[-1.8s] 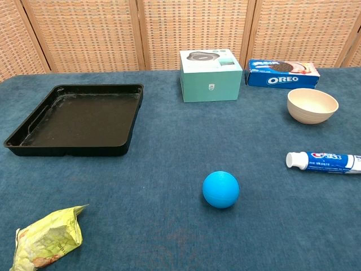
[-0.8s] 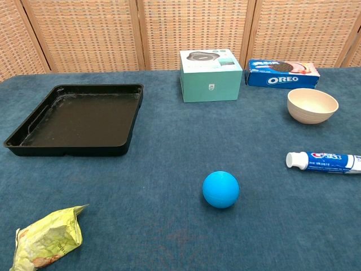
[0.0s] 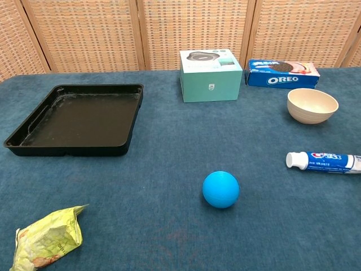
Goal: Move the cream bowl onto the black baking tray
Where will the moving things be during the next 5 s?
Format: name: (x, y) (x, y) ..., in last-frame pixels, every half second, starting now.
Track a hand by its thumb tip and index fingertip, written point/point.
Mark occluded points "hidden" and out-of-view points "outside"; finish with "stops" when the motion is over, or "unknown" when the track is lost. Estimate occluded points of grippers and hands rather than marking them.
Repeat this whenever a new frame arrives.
cream bowl: (312, 106) (312, 106) (312, 106) (312, 106) (312, 106) (311, 104) (310, 100) (289, 93) (243, 104) (213, 117) (208, 120)
right robot hand: outside (340, 97)/(328, 75) (329, 105)/(323, 91) (321, 113)/(318, 102) (317, 118)/(314, 108) (312, 119)/(313, 112) (310, 119)/(314, 113) (289, 113)/(293, 107) (246, 126)/(249, 119) (229, 139)/(224, 125) (247, 136)/(226, 101)

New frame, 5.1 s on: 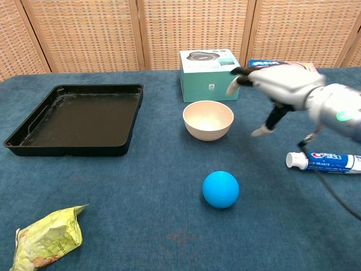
cream bowl: (208, 120) (208, 120) (208, 120) (208, 120) (208, 120) (208, 120) (209, 119) (211, 114) (177, 90) (102, 91) (92, 102)
left robot hand: outside outside outside (110, 108)/(130, 82) (140, 116)/(158, 95) (171, 132)/(185, 115) (183, 137)/(194, 124) (193, 130)/(195, 126) (158, 105)/(161, 101) (83, 106)/(86, 99) (75, 117)/(89, 93)
right robot hand: (253, 134)/(228, 94) (358, 134)/(335, 65) outside outside outside outside outside outside outside outside outside

